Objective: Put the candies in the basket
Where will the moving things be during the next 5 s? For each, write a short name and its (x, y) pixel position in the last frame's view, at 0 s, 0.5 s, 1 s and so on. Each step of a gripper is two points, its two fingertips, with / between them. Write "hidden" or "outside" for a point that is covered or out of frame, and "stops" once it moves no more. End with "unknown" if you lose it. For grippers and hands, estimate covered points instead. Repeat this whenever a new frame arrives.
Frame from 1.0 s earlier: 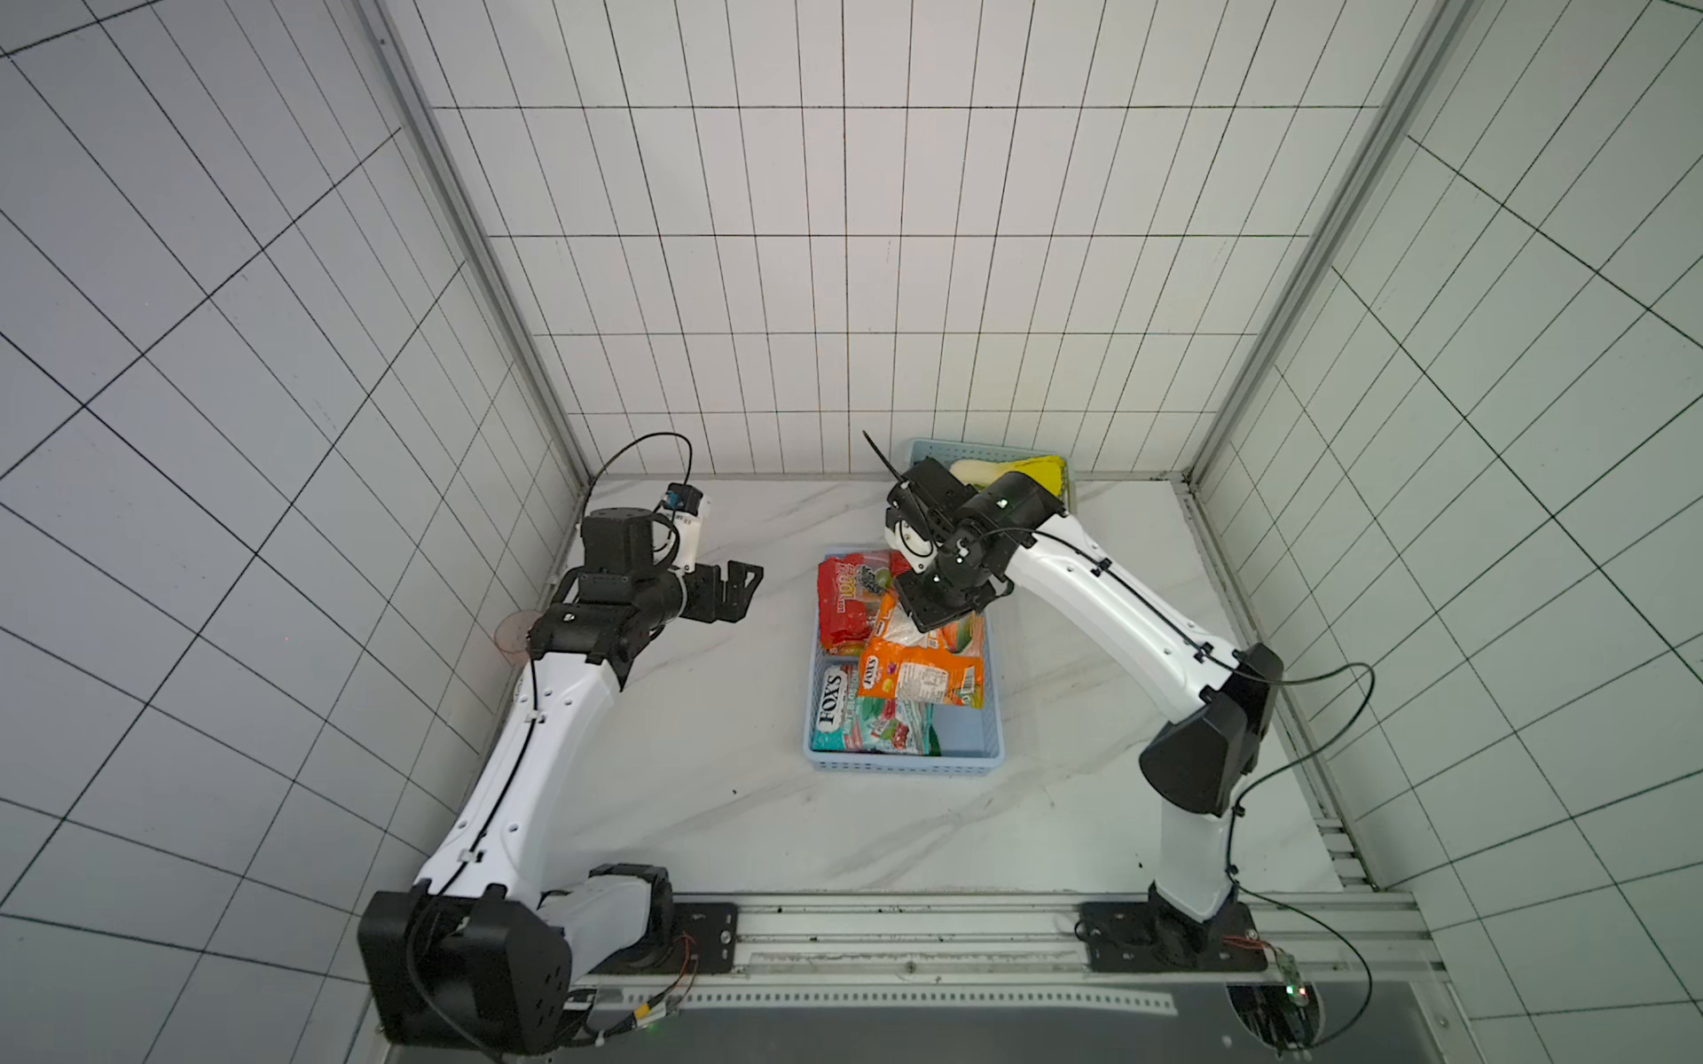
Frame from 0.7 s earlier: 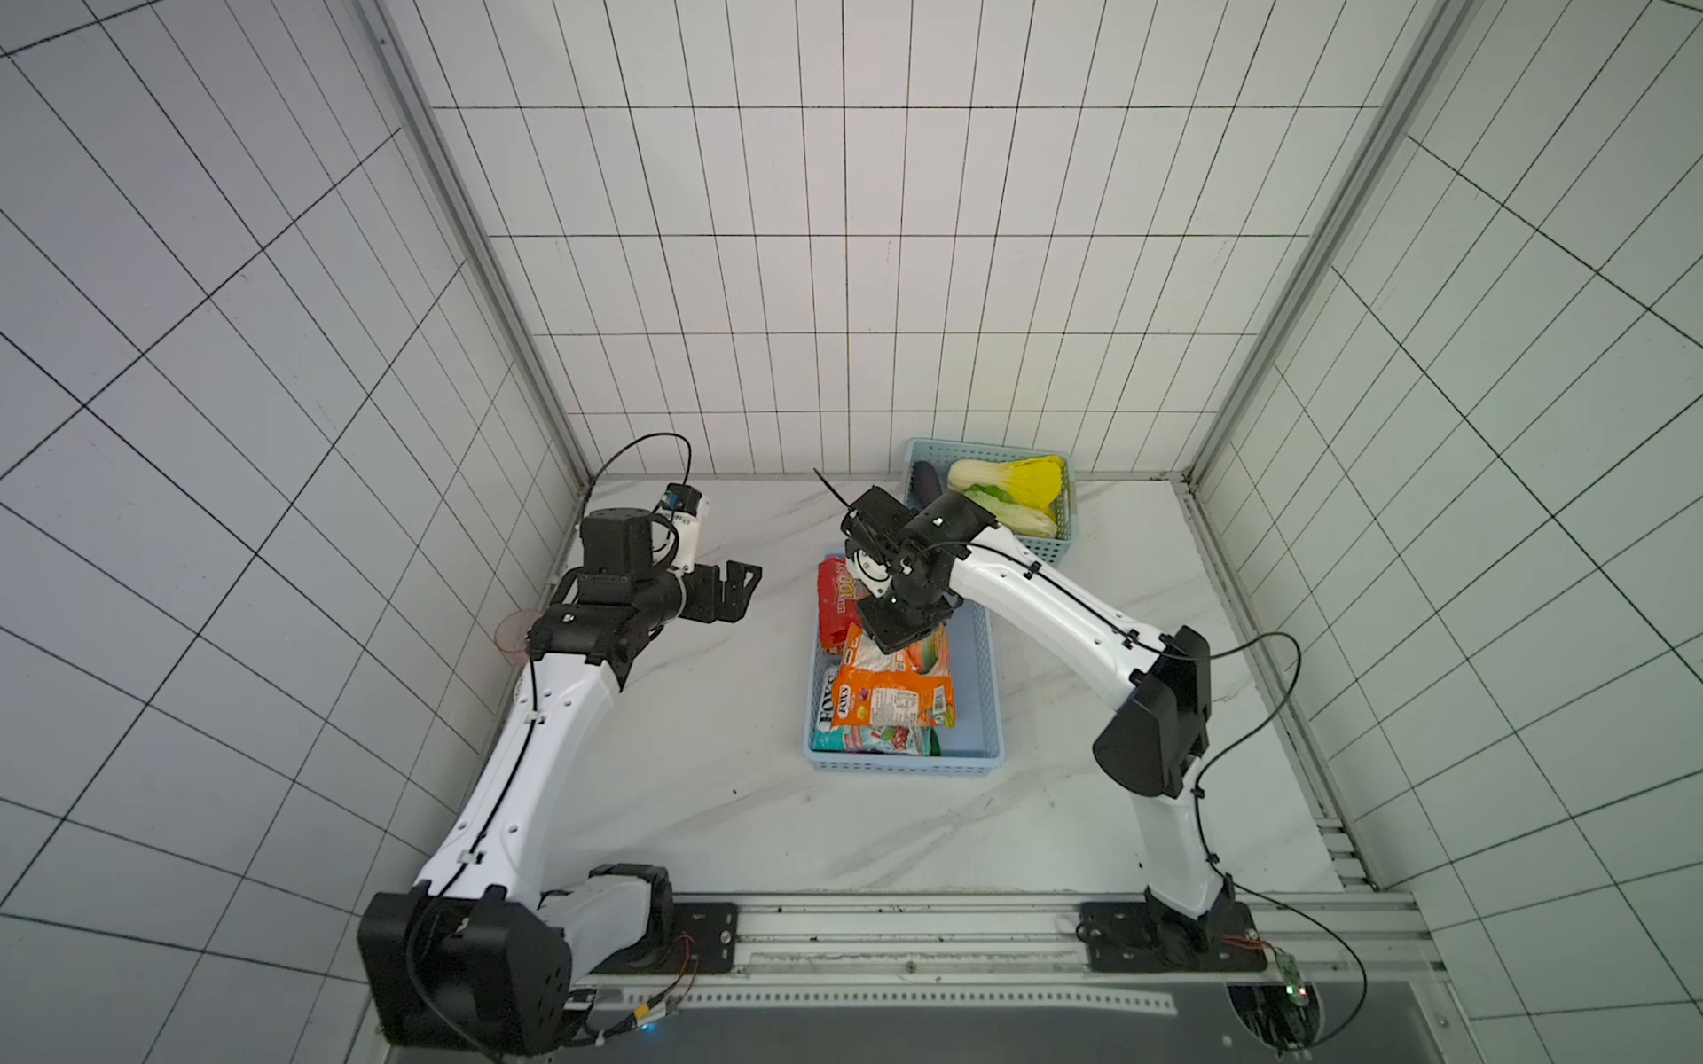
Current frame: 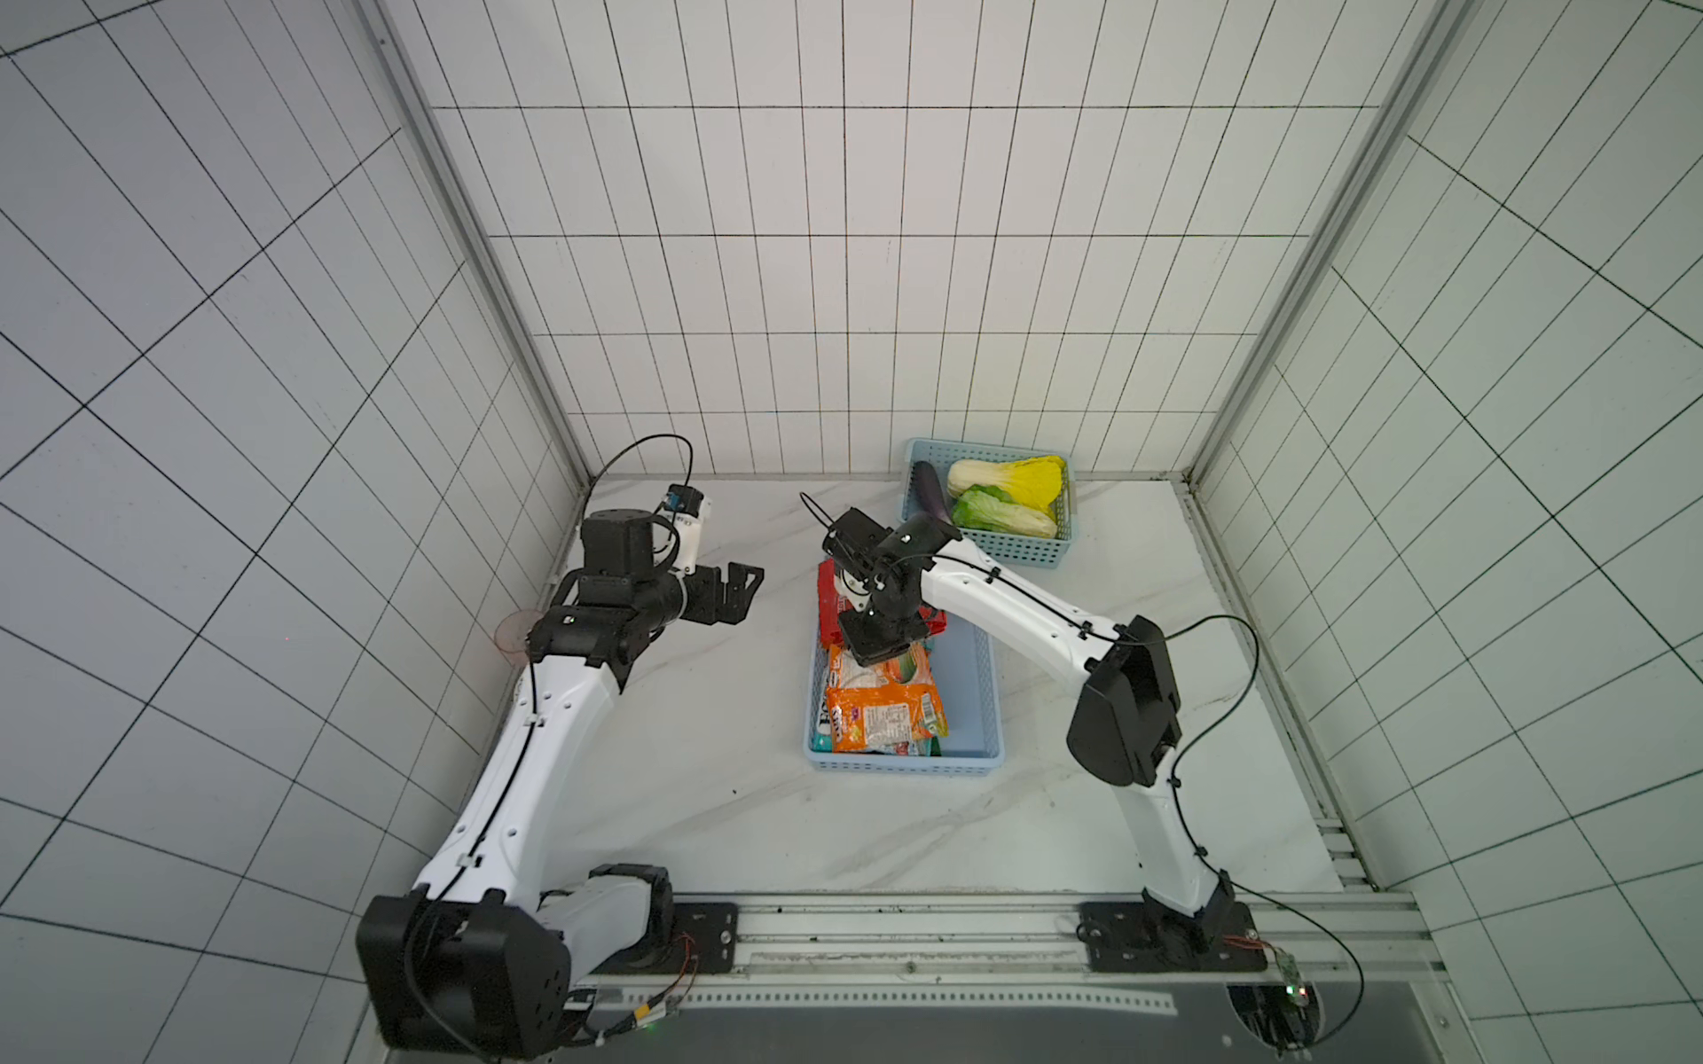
robot's left gripper: (691, 562)/(756, 575) (695, 563)/(759, 576) (695, 563)/(759, 576) (692, 564)/(756, 576) (675, 566)/(742, 575) (660, 562)/(730, 565) (664, 572)/(728, 570) (672, 596)/(732, 594) (657, 601)/(718, 595) stops
robot's right gripper: (863, 662)/(869, 660) (860, 654)/(867, 653) (862, 659)/(890, 655) (854, 670)/(888, 653) (857, 707)/(890, 683) (856, 679)/(907, 641) (926, 627)/(991, 583) (1045, 603)/(1122, 577) (1113, 617)/(1196, 609) (1133, 628)/(1213, 635) (1129, 627)/(1203, 639)

